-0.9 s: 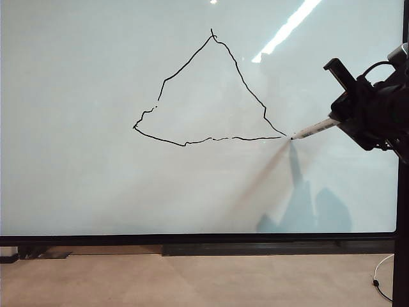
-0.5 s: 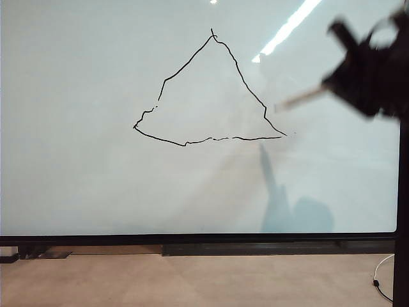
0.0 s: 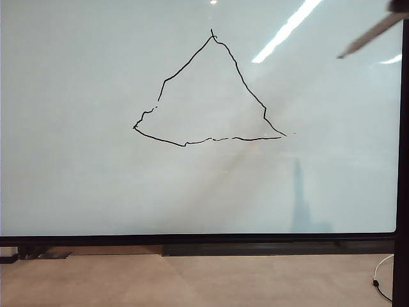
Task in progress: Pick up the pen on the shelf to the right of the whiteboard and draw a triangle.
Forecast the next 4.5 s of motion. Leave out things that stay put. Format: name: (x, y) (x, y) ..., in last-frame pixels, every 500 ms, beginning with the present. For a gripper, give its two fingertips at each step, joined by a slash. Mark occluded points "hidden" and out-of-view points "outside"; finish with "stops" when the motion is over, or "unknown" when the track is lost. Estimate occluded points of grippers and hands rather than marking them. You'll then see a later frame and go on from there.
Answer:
robot's right gripper: (391, 10)/(396, 12) outside outside outside outside outside outside outside outside outside

